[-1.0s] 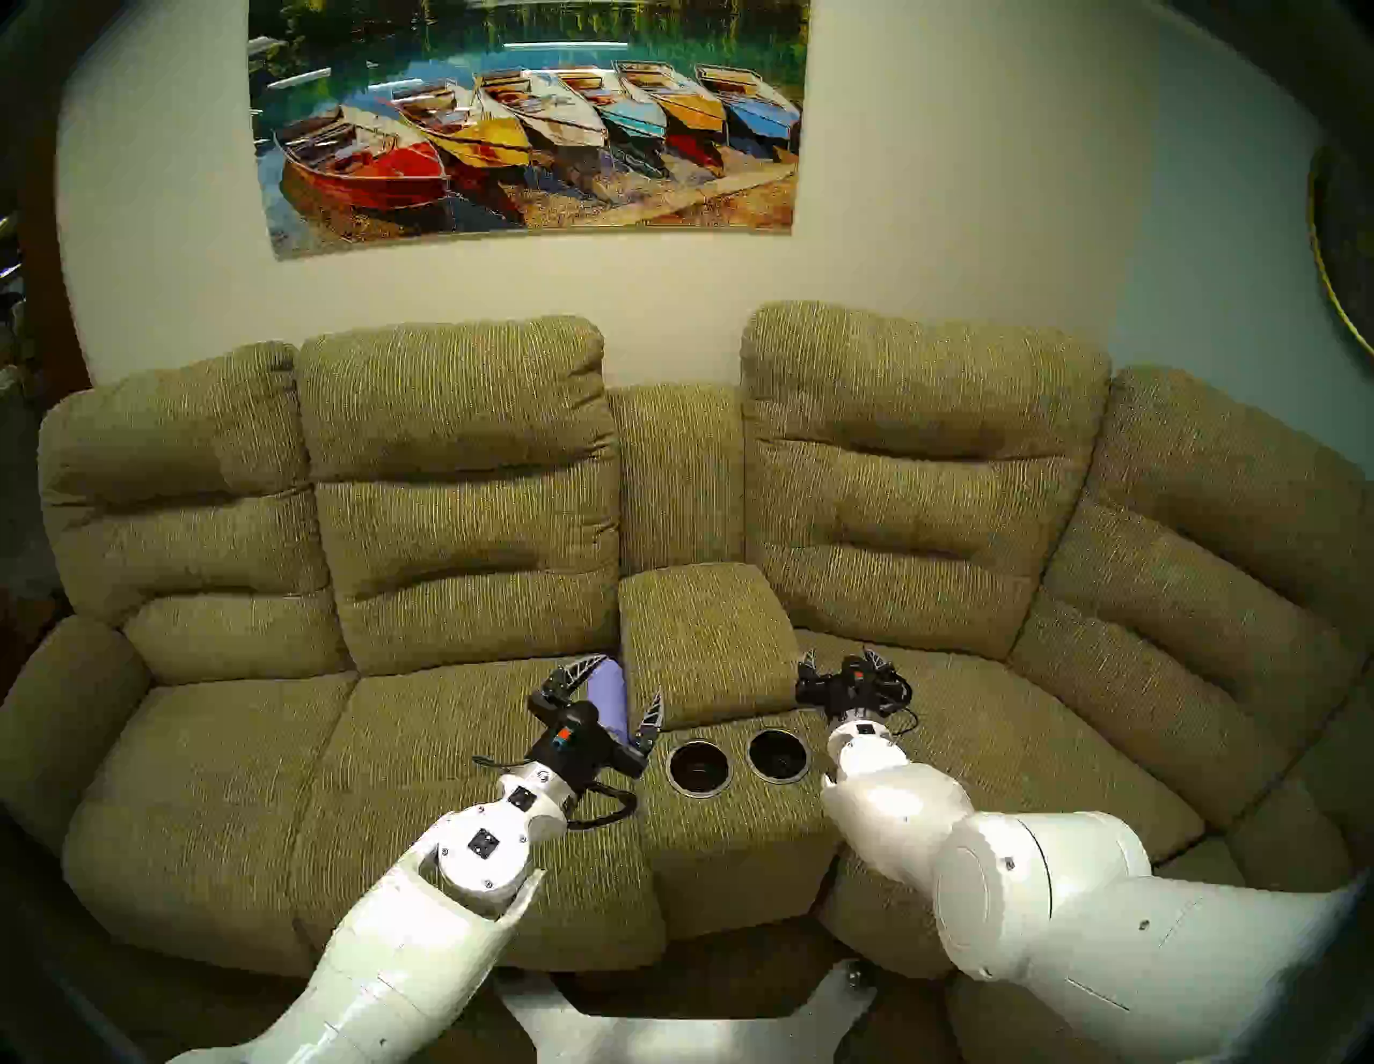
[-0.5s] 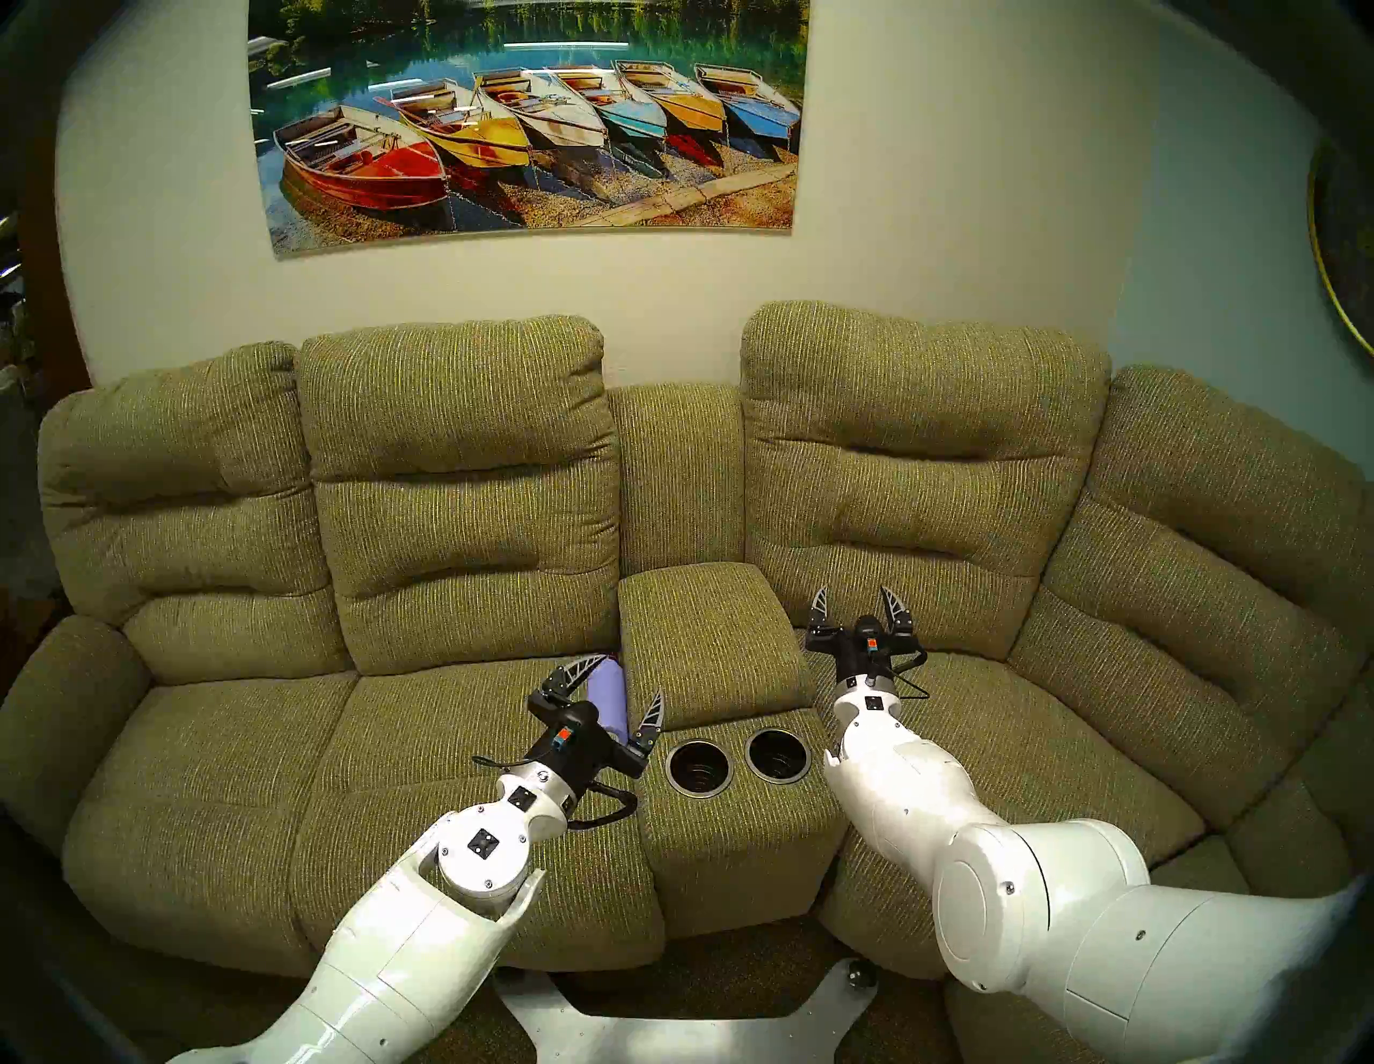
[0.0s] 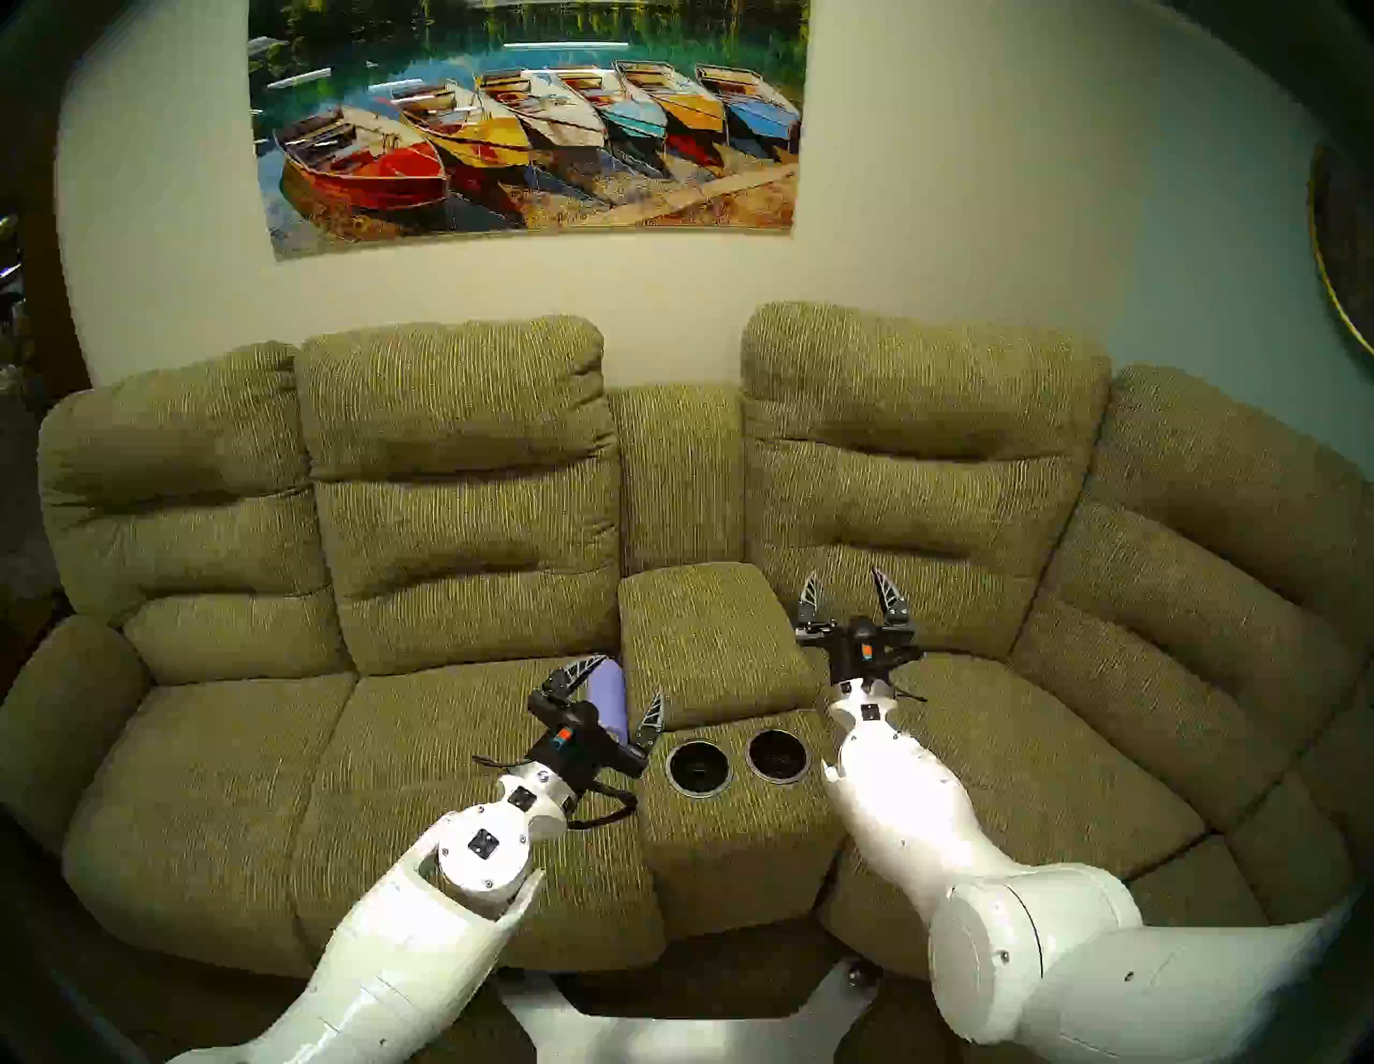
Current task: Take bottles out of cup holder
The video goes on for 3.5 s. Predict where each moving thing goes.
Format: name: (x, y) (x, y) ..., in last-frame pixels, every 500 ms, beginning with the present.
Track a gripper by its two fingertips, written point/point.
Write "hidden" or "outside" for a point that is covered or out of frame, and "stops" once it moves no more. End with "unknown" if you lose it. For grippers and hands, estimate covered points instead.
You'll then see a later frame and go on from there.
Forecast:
robot's right gripper: (873, 566)/(816, 569) (863, 594)/(804, 600) (873, 599)/(811, 604) (885, 603)/(820, 607) (888, 608)/(822, 613) (889, 614)/(823, 621) (889, 621)/(824, 628) (888, 627)/(822, 636)

